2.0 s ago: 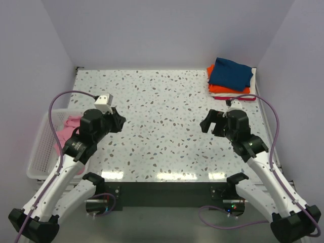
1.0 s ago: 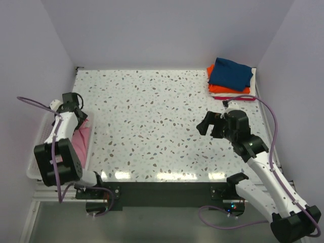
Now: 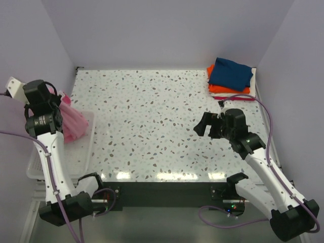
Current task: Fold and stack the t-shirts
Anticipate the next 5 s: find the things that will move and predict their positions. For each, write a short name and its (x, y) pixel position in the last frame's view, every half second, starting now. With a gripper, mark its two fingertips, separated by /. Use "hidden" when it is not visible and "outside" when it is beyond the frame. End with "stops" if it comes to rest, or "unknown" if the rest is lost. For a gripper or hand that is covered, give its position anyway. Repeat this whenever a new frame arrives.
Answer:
pink t-shirt: (68, 119) (85, 72) (115, 87) (145, 103) (171, 116) (173, 121) (169, 115) (156, 91) (148, 79) (154, 116) (154, 116)
robot's left gripper: (51, 97)/(51, 97) (83, 48)/(83, 48) (158, 96)/(165, 95) (142, 114)/(150, 112) (149, 122)/(158, 121) (161, 135)/(163, 135) (160, 137)/(161, 137) (142, 54)/(143, 54) (136, 98)/(145, 96) (123, 120)/(132, 117) (120, 129)/(131, 124)
robot's right gripper: (194, 128)/(209, 129) (194, 128)/(210, 128) (196, 128)/(212, 129) (194, 132)/(209, 133) (182, 108)/(193, 110) (179, 105)/(191, 107) (184, 108)/(184, 108) (182, 41)/(182, 41) (201, 91)/(202, 92) (195, 119)/(205, 121) (188, 122)/(198, 124)

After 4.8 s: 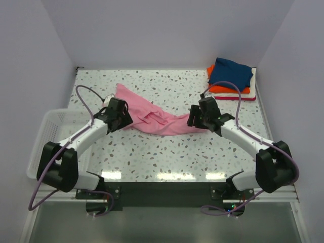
pink t-shirt: (154, 116) (154, 116) (154, 116) (153, 116) (149, 118) (143, 118) (136, 116) (134, 116) (142, 120) (146, 123) (147, 125)
robot's left gripper: (119, 126)/(130, 121) (121, 130)/(129, 125) (125, 122)/(125, 122) (117, 105)/(117, 105) (105, 96)/(105, 96) (102, 79)/(102, 79) (108, 70)/(108, 70) (109, 71)/(109, 70) (105, 70)/(105, 70) (106, 73)/(106, 73) (109, 75)/(109, 75)
robot's right gripper: (188, 122)/(198, 124) (189, 121)/(199, 122) (190, 122)/(200, 123) (189, 122)/(201, 123) (193, 120)/(205, 123) (189, 117)/(201, 120) (180, 122)/(189, 124) (186, 121)/(186, 121) (202, 145)/(202, 145) (200, 137)/(206, 140) (200, 126)/(206, 129)

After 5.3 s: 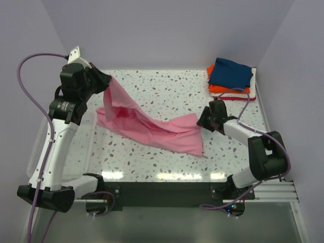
pink t-shirt: (147, 126) (149, 124) (155, 112) (140, 101) (155, 97) (151, 78) (143, 64) (150, 100) (154, 104) (156, 104) (155, 100)
robot's left gripper: (110, 76)/(110, 76) (111, 78)/(111, 78) (96, 65)/(96, 65) (65, 48)/(65, 48) (112, 27)/(112, 27) outside (96, 69)/(96, 69) (99, 121)/(99, 121) (100, 134)/(100, 134) (103, 131)/(103, 131) (103, 110)/(103, 110)
robot's right gripper: (197, 123)/(203, 126) (199, 121)/(199, 121) (224, 87)/(224, 87) (234, 68)/(234, 68) (206, 51)/(206, 51) (213, 21)/(213, 21) (206, 85)/(206, 85) (206, 124)/(206, 124) (213, 128)/(213, 128) (213, 129)/(213, 129) (212, 113)/(212, 113)

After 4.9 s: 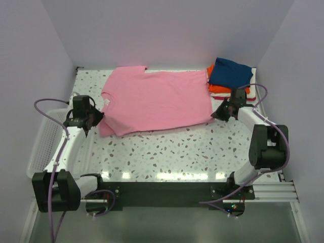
robot's left gripper: (103, 115)/(103, 115) (103, 96)/(103, 96) (106, 92)/(106, 92) (106, 88)/(106, 88) (108, 89)/(108, 89) (109, 86)/(116, 78) (108, 106)/(113, 100) (103, 120)/(109, 115) (101, 119)/(107, 113) (100, 119)/(106, 114) (101, 119)/(105, 116)
robot's right gripper: (212, 116)/(212, 116) (210, 109)/(210, 109) (211, 109)/(211, 109) (210, 102)/(210, 102) (209, 104)/(209, 104) (209, 99)/(214, 105) (202, 102)/(209, 106) (205, 107)/(211, 111) (204, 109)/(211, 113) (205, 112)/(212, 116) (207, 114)/(212, 117)

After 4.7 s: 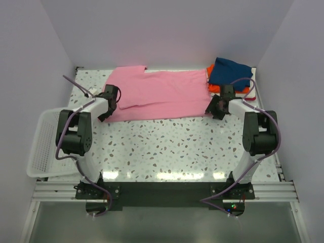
pink t-shirt: (155, 95) (155, 95) (155, 95) (155, 95) (155, 95) (155, 95) (155, 95) (155, 95) (156, 95) (158, 101) (161, 111)
robot's left gripper: (100, 119)/(105, 113) (102, 120)/(107, 116) (102, 123)/(109, 116) (102, 126)/(111, 119) (101, 125)/(110, 119) (105, 121)/(107, 120) (102, 120)/(109, 113) (106, 120)/(115, 113) (111, 117)/(111, 116) (112, 123)/(112, 123) (115, 137)/(115, 137)
robot's right gripper: (206, 113)/(213, 117) (207, 114)/(212, 117) (207, 114)/(212, 117) (206, 114)/(212, 117) (207, 114)/(211, 117) (209, 115)/(209, 115) (209, 115)/(209, 115) (209, 115)/(209, 115) (209, 115)/(209, 115) (215, 118)/(216, 118) (222, 132)/(222, 132)

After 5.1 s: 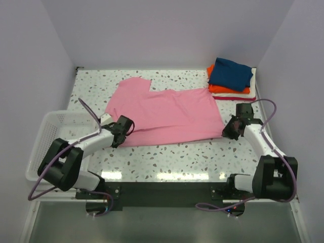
pink t-shirt: (162, 114) (164, 124) stops
robot's left gripper: (115, 141)/(115, 141) (115, 149)/(115, 149) (113, 146)/(118, 143) (119, 142)/(128, 138) (126, 141)/(130, 138) (132, 131)/(132, 131) (138, 121)/(138, 121) (144, 117)/(145, 117) (139, 114)/(145, 112) (119, 96)/(127, 92) (121, 89)/(130, 86)
robot's right gripper: (223, 135)/(223, 135) (224, 147)/(225, 147) (224, 145)/(228, 148) (215, 133)/(219, 136) (214, 131)/(218, 134) (214, 131)/(219, 133) (214, 130)/(219, 132) (214, 129)/(219, 132) (214, 129)/(219, 132) (210, 108)/(215, 111) (206, 99)/(210, 100)

